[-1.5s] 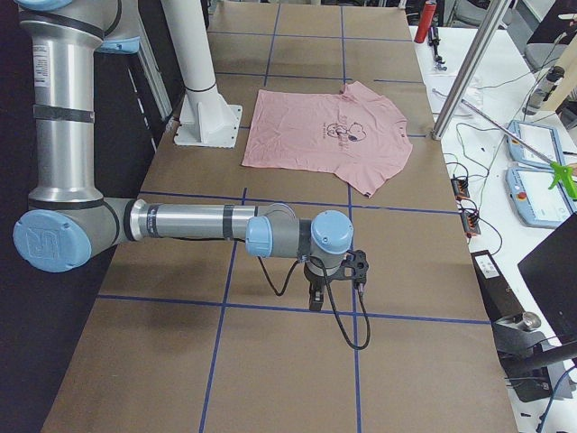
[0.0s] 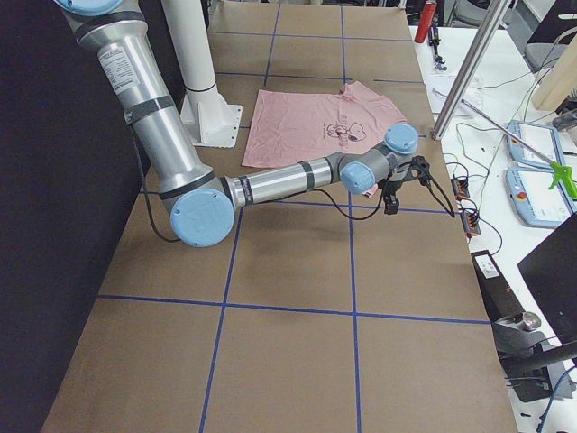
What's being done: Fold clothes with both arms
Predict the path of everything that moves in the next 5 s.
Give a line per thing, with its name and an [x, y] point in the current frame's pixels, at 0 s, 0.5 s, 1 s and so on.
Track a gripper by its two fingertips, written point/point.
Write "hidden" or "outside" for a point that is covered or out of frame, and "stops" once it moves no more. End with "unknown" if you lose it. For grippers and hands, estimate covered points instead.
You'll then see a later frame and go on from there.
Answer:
robot's right gripper: [380, 189]/[386, 212] [375, 177]/[380, 197] [366, 180]/[371, 198] [364, 183]/[368, 201] [364, 187]/[367, 202] [365, 188]/[367, 198] [368, 188]/[368, 189] [371, 171]/[371, 171] [366, 149]/[366, 149] [373, 139]/[373, 140] [373, 131]/[376, 142]

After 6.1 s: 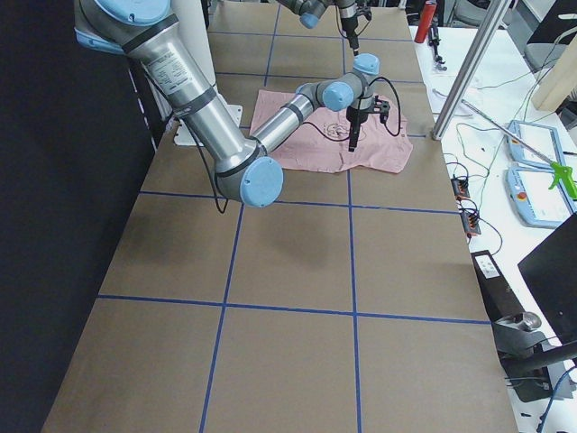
robot's left gripper: [351, 49]/[355, 57] [353, 74]/[358, 82] [353, 79]/[358, 87] [354, 82]/[358, 91] [355, 82]/[359, 90] [355, 82]/[359, 89] [357, 84]/[359, 88] [358, 86]/[358, 86] [363, 83]/[363, 84] [364, 99]/[364, 99] [362, 108]/[367, 112]
robot's right gripper: [352, 135]/[350, 151] [343, 140]/[342, 157] stops

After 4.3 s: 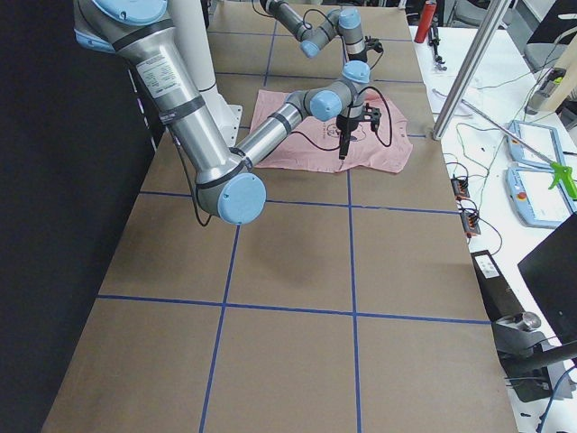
robot's left gripper: [364, 89]/[364, 89] [364, 110]/[364, 110] [358, 101]/[365, 108] [339, 82]/[344, 89] [322, 68]/[324, 76] [314, 70]/[316, 78] [313, 70]/[315, 78] [313, 70]/[315, 78] [313, 70]/[315, 78] [312, 71]/[314, 79] [308, 72]/[311, 80]
robot's right gripper: [342, 141]/[341, 158] [342, 142]/[341, 159] [341, 142]/[340, 159] [322, 137]/[317, 155] [274, 137]/[267, 154] [252, 148]/[244, 164] [248, 154]/[241, 169] [247, 157]/[240, 171] [246, 160]/[241, 169] [245, 163]/[244, 164] [246, 157]/[246, 158]

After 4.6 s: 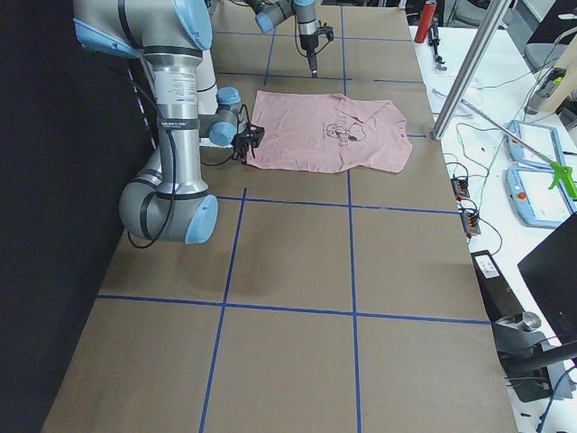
robot's left gripper: [312, 71]/[314, 80] [306, 72]/[309, 80] [276, 80]/[282, 89] [261, 86]/[267, 96] [256, 87]/[263, 97] [256, 89]/[261, 98] [256, 90]/[261, 98] [259, 95]/[260, 96] [259, 93]/[259, 94] [251, 87]/[252, 87] [234, 71]/[234, 72]
robot's right gripper: [245, 163]/[245, 163] [247, 156]/[247, 157] [249, 155]/[248, 155] [249, 155]/[249, 155] [249, 155]/[249, 155] [250, 154]/[249, 154] [250, 153]/[250, 154] [250, 153]/[250, 154] [251, 153]/[251, 153] [244, 149]/[244, 149] [221, 140]/[221, 141]

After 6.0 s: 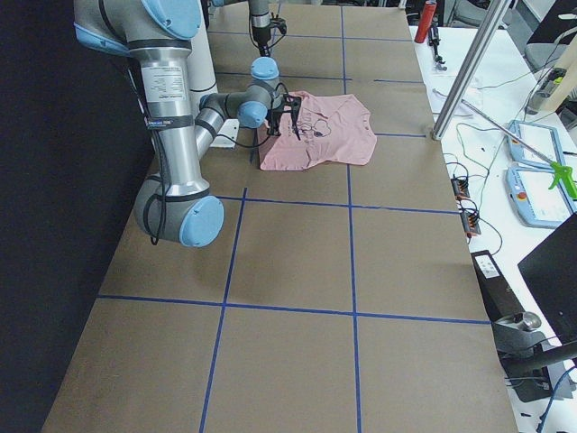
pink T-shirt: [316, 130] [323, 129] [330, 127] [335, 126] [335, 127] [335, 127] [335, 127] [335, 127] [335, 127] [335, 127] [330, 130]
robot's left gripper: [266, 69]/[266, 70] [305, 75]/[305, 75] [341, 78]/[341, 79] [348, 84]/[348, 84] [349, 85]/[349, 85] [347, 82]/[351, 87] [344, 75]/[350, 83] [339, 72]/[345, 80] stops
robot's right gripper: [278, 135]/[278, 135] [327, 139]/[327, 139] [354, 147]/[354, 148] [367, 152]/[367, 152] [370, 148]/[370, 149] [369, 146]/[368, 153] [350, 139]/[348, 158] [316, 149]/[313, 167] [304, 153]/[301, 169] [303, 161]/[302, 165] [304, 162]/[304, 162]

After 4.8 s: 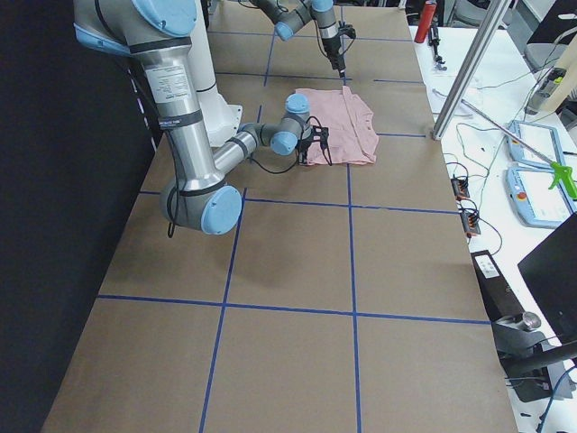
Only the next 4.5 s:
pink T-shirt: [335, 127] [319, 138] [305, 146] [296, 149] [288, 153] [287, 153] [287, 153] [287, 153] [290, 149] [293, 144]
robot's left gripper: [335, 71]/[341, 79] [332, 72]/[339, 79] [326, 76]/[332, 83] [306, 86]/[313, 92] [278, 98]/[288, 106] [273, 101]/[282, 110] [275, 103]/[283, 111] [277, 107]/[281, 110] [282, 107]/[282, 108] [305, 99]/[305, 99]
robot's right gripper: [304, 163]/[304, 163] [290, 163]/[290, 163] [241, 168]/[241, 169] [235, 153]/[231, 163] [261, 128]/[253, 147] [265, 124]/[257, 143] stops

